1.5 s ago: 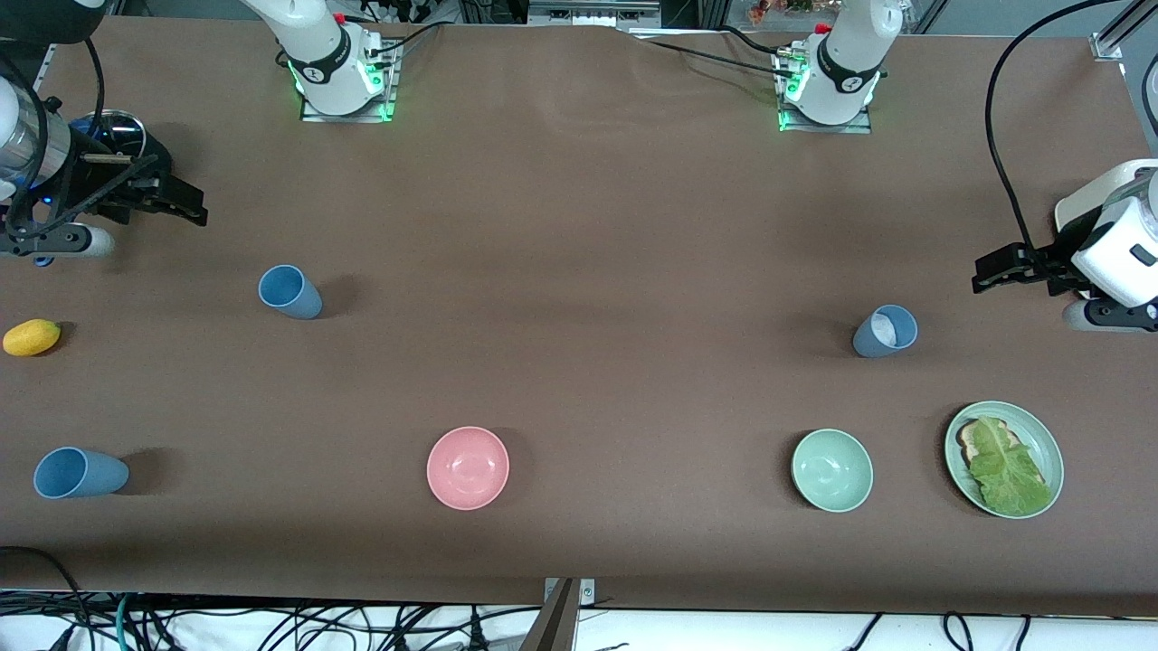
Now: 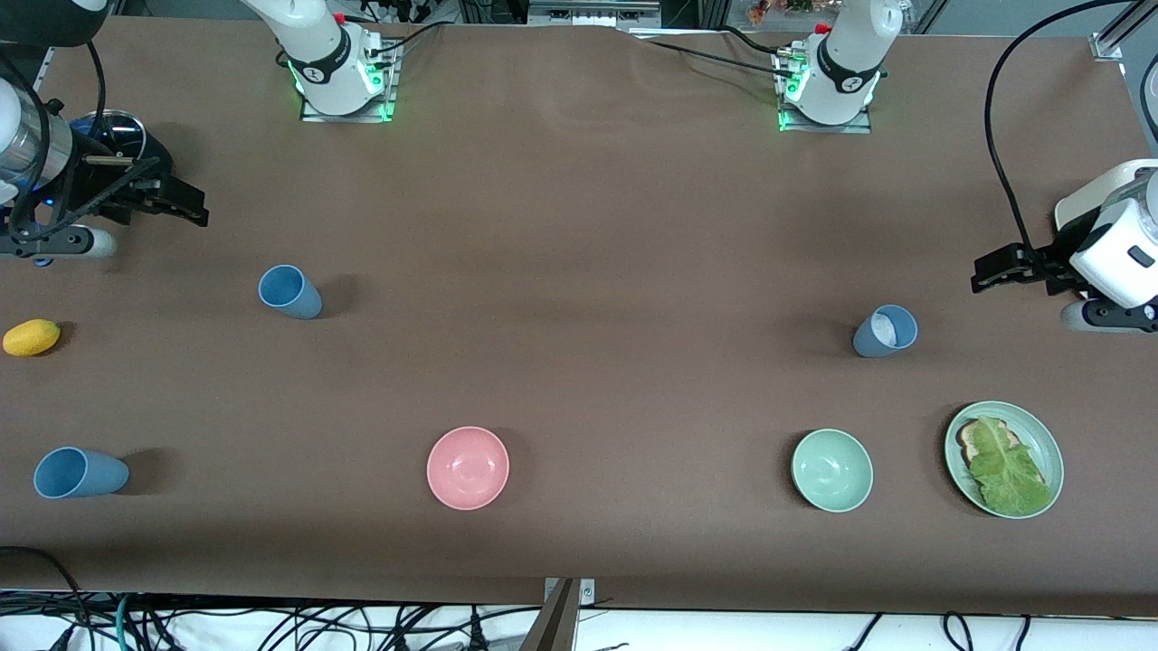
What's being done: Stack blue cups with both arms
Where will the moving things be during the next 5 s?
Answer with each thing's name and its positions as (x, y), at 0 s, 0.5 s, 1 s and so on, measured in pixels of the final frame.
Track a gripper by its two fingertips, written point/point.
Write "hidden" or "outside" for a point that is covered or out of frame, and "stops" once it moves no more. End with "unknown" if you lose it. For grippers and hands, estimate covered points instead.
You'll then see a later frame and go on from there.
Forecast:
blue cup with pale interior: (885, 331) (885, 331) (885, 331) (885, 331) (885, 331) (885, 331) (885, 331) (885, 331) (874, 333) (834, 333) (755, 329)
robot's left gripper: (976, 285)/(1046, 287) (975, 285)/(1045, 287) (975, 284)/(1045, 287) (975, 284)/(1045, 287) (965, 289)/(1033, 290) (884, 332)/(940, 333) (850, 326)/(899, 325) (841, 321)/(879, 319) (858, 324)/(860, 324) (827, 332)/(828, 332) (663, 313)/(664, 312)
robot's right gripper: (131, 218)/(202, 220) (131, 218)/(202, 220) (131, 218)/(202, 220) (131, 219)/(202, 221) (143, 238)/(212, 239) (167, 262)/(230, 261) (186, 289)/(242, 282) (221, 298)/(271, 292) (234, 294)/(278, 288) (256, 293)/(271, 291) (262, 293)/(266, 292)

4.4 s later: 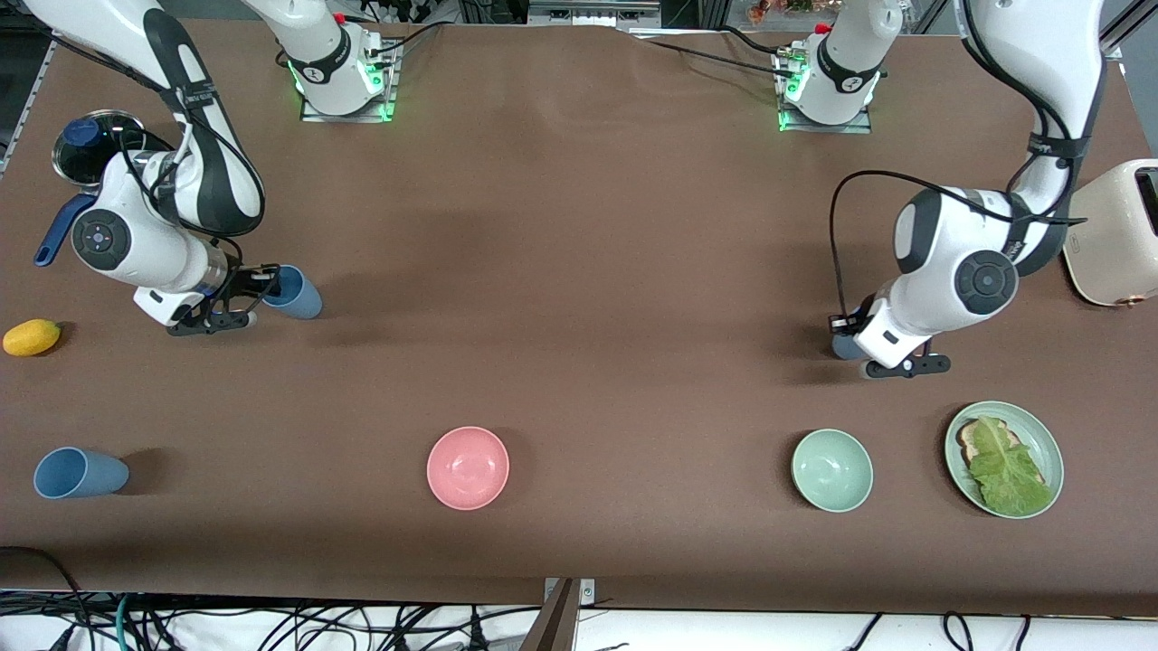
blue cup: (289, 291) (289, 290) (283, 293) (295, 293) (377, 278) (507, 248) (555, 268) (604, 287) (614, 293) stops
blue cup with pale interior: (861, 335) (755, 329) hidden hidden (612, 311) stops
robot's left gripper: (844, 331)/(845, 331) (695, 317)/(696, 317) (594, 312)/(595, 312) (588, 327)/(606, 317) (656, 342)/(707, 318) (834, 359)/(889, 348) (949, 363)/(1006, 355) (1008, 346)/(1070, 342) (985, 290)/(1055, 297) (994, 270)/(1065, 277) (997, 271)/(1068, 278)
robot's right gripper: (253, 293)/(274, 291) (261, 293)/(268, 292) (250, 295)/(253, 295) (265, 296)/(269, 296) (346, 278)/(350, 279) (481, 242)/(484, 243) (581, 266)/(584, 268) (587, 279)/(590, 281) (591, 279)/(594, 280) (590, 280)/(593, 282) (581, 276)/(601, 287)

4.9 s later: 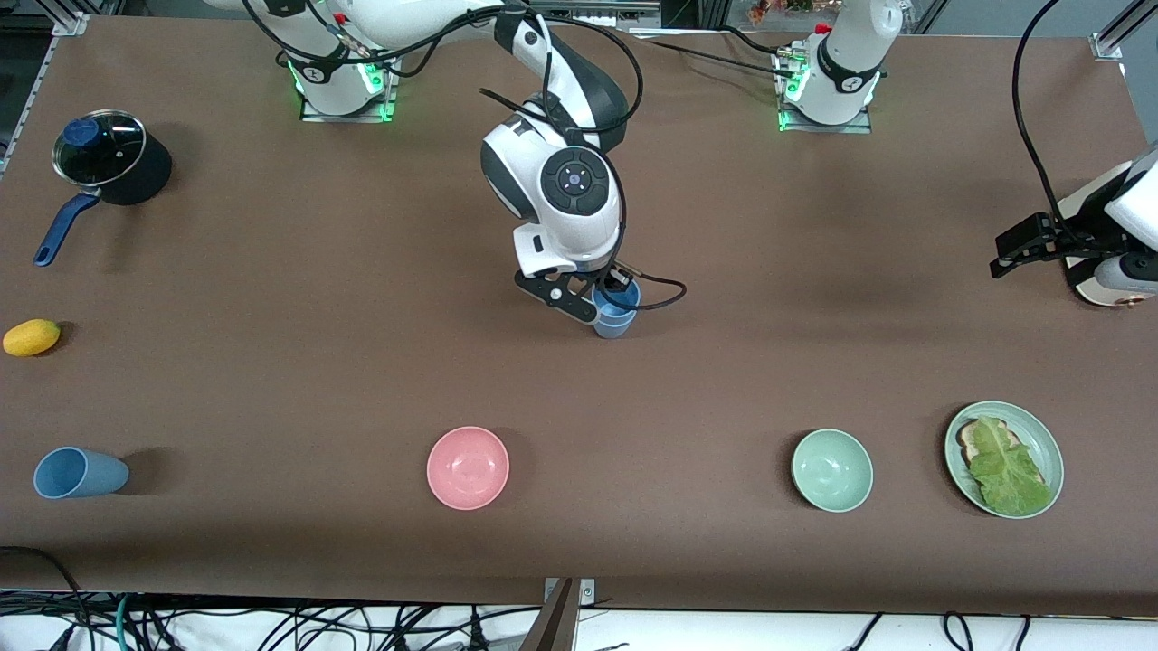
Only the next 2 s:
robot's right gripper: (584, 277)/(598, 285) (563, 271)/(610, 297) (462, 296)/(517, 317) (246, 300)/(311, 308) (113, 245)/(179, 253)

